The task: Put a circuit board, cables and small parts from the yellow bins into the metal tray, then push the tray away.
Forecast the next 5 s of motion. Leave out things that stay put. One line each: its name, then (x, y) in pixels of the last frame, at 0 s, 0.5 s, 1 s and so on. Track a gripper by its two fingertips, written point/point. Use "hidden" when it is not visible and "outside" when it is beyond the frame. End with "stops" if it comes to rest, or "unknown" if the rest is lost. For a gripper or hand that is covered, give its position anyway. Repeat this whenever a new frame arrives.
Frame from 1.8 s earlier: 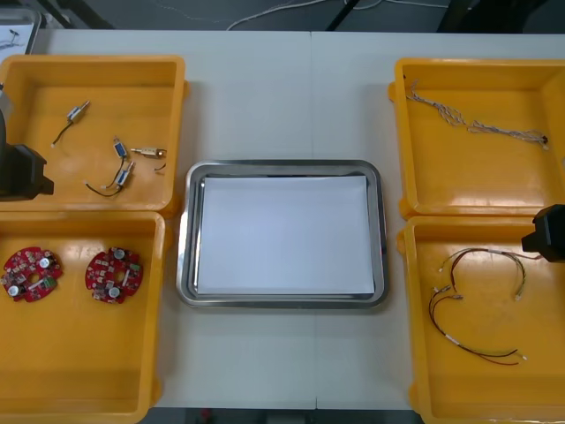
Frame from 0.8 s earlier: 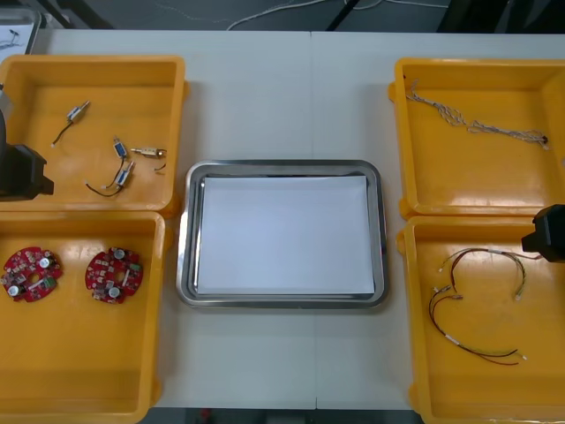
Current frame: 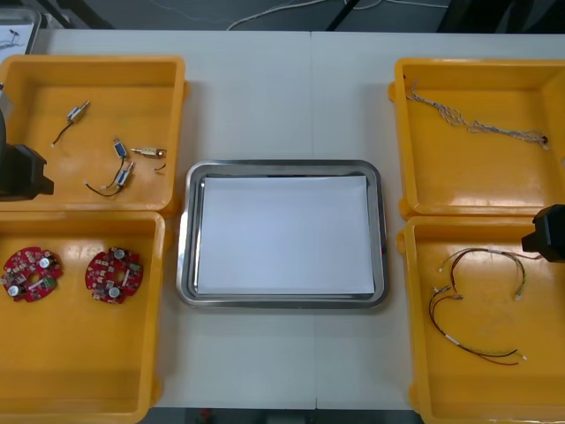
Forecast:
robot's left gripper: (50, 190)/(16, 192) (50, 190)/(16, 192) (50, 190)/(16, 192) (50, 190)/(16, 192) (55, 195)/(22, 197) (43, 210)/(9, 213) (22, 236)/outside (37, 265)/(1, 270) (29, 276)/outside (41, 268)/(6, 271) (30, 269)/outside
robot's right gripper: (525, 247)/(560, 249) (525, 247)/(560, 249) (525, 247)/(560, 249) (525, 256)/(561, 259) (521, 286)/(557, 286) (514, 318)/(547, 310) (514, 328)/(543, 313) (485, 332)/(510, 313) (476, 349)/(500, 335) (468, 364)/(493, 351) (467, 366)/(492, 353)

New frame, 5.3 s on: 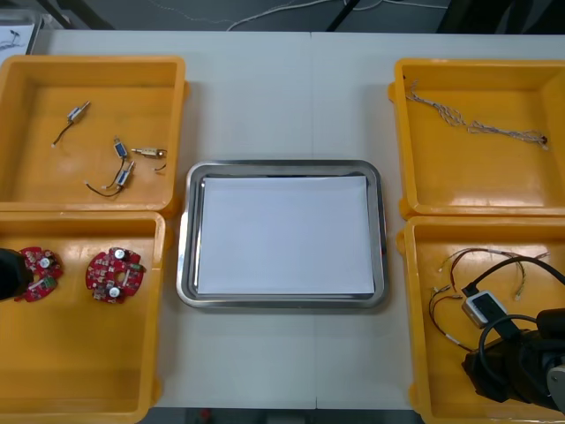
multicolored wire harness: (466, 330) (462, 329) (462, 316) (477, 297) (492, 307) (488, 320) stops
robot's left gripper: (29, 277)/outside (48, 270)/(17, 281) (61, 272)/(32, 284) (66, 265)/(37, 277) (64, 268)/(35, 281) (62, 272)/(33, 285) (58, 278)/(29, 291) (60, 279)/(31, 292) (60, 280)/(31, 293) (52, 284)/(36, 292) (46, 287)/(43, 289)
robot's right gripper: (466, 367)/(491, 355) (478, 360)/(483, 357) (480, 349)/(480, 349) (507, 329)/(507, 329) (543, 334)/(543, 334) (530, 341)/(559, 331) (527, 337)/(544, 312) (520, 341)/(524, 309) (503, 339)/(507, 309) (495, 340)/(498, 310) (496, 343)/(500, 314)

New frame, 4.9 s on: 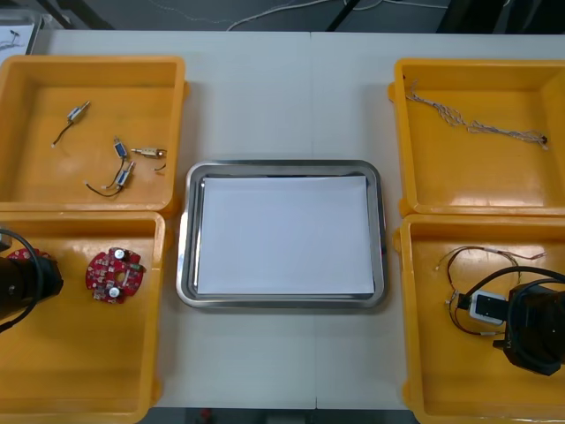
red round circuit board: (31, 275) (37, 272) (29, 266) (35, 252) (79, 234) (101, 236) (135, 242) (161, 238) hidden hidden hidden
multicolored wire harness: (488, 320) (488, 320) (488, 320) (487, 319) (488, 316) (506, 315) (540, 298) (560, 281) (557, 260) (543, 269) (527, 275)
robot's left gripper: (46, 287)/(42, 289) (53, 285)/(50, 287) (40, 292)/(36, 293) (42, 276)/(38, 276) (92, 256)/(88, 257) (116, 257)/(112, 258) (143, 271)/(139, 272) (175, 261)/(171, 262) (207, 269)/(203, 270) (231, 269)/(228, 270) (243, 278)/(239, 278)
robot's right gripper: (496, 343)/(499, 314) (493, 345)/(496, 315) (484, 343)/(488, 314) (486, 342)/(490, 313) (488, 328)/(488, 327) (508, 325)/(508, 325) (548, 304)/(548, 303) outside outside (551, 264)/(552, 264) (512, 267)/(513, 267)

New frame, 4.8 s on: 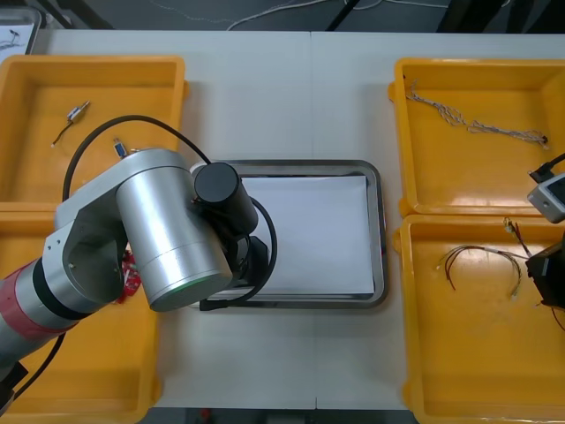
multicolored wire harness: (534, 274) (516, 277) (505, 278) (505, 278) (505, 278) (501, 278) (453, 276) (381, 272) hidden hidden hidden
robot's left gripper: (239, 275)/(236, 275) (242, 278)/(239, 278) (240, 275)/(237, 275) (242, 277)/(238, 277) (254, 274)/(230, 275) (255, 274)/(227, 276) (214, 242)/(181, 245) (156, 198)/(120, 199) (125, 180)/(90, 183) (116, 174)/(85, 173) (107, 147)/(77, 148)
robot's right gripper: (531, 267)/(532, 267) (494, 266)/(495, 266) (496, 268)/(496, 268) (496, 268)/(496, 268) (495, 268)/(496, 268) (495, 266)/(496, 266) (444, 274)/(445, 273) (377, 280)/(378, 279) (353, 277)/(353, 276) (314, 269)/(314, 268) (313, 272)/(313, 271)

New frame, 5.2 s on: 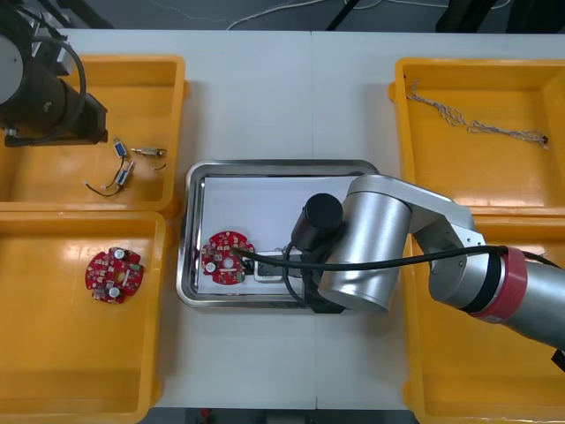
small solenoid with black lead: (119, 179) (119, 179) (119, 179) (119, 179) (120, 180) (121, 180) (123, 181) (118, 177) (109, 171) (90, 152) (80, 142)
small blue solenoid with lead: (119, 155) (119, 155) (119, 155) (119, 155) (119, 155) hidden hidden hidden (109, 152) (92, 132) (82, 122)
robot's left gripper: (104, 138)/(73, 139) (107, 138)/(77, 140) (127, 155)/(99, 155) (127, 162)/(101, 161) (136, 173)/(111, 170) (142, 180)/(120, 177) (135, 180)/(128, 179) (130, 183)/(122, 182) (120, 169)/(112, 168) (100, 151)/(91, 150) (88, 134)/(79, 133)
robot's right gripper: (314, 279)/(314, 279) (314, 295)/(314, 265) (319, 288)/(320, 257) (351, 258)/(358, 225) (403, 192)/(421, 164) (451, 181)/(475, 159) (493, 174)/(522, 157) (512, 190)/(542, 176) (510, 188)/(540, 177) (499, 151)/(528, 143) (495, 127)/(524, 120)

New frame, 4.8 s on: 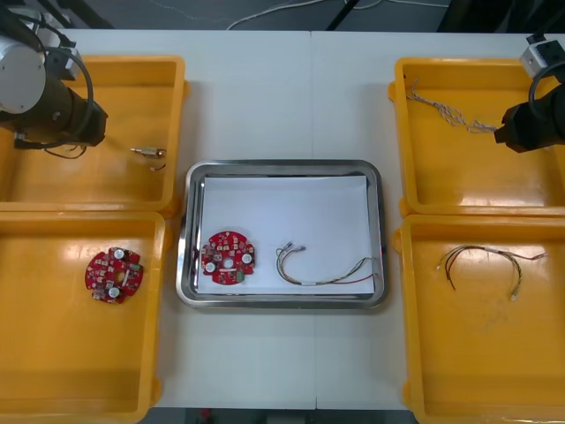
small solenoid with black lead: (80, 141) (79, 143) (93, 152) (102, 155) (113, 161) stops
small blue solenoid with lead: (82, 122) (81, 123) (93, 132) (102, 136) (102, 140) (102, 140) (102, 140) (102, 140) hidden hidden hidden
robot's left gripper: (91, 137)/(82, 136) (88, 128)/(79, 128) (100, 148)/(91, 148) (110, 150)/(100, 151) (117, 151)/(93, 150) (113, 154)/(95, 154) (118, 158)/(99, 157) (131, 152)/(112, 151) (133, 159)/(115, 157) (132, 160)/(114, 158) (121, 160)/(102, 159)
robot's right gripper: (498, 138)/(527, 130) (491, 119)/(520, 112) (487, 112)/(515, 106) (478, 121)/(504, 116) (479, 125)/(505, 120) (476, 124)/(493, 121) (480, 130)/(480, 130) (484, 128)/(484, 128) (470, 127)/(496, 121) (472, 128)/(497, 123) (467, 139)/(491, 132)

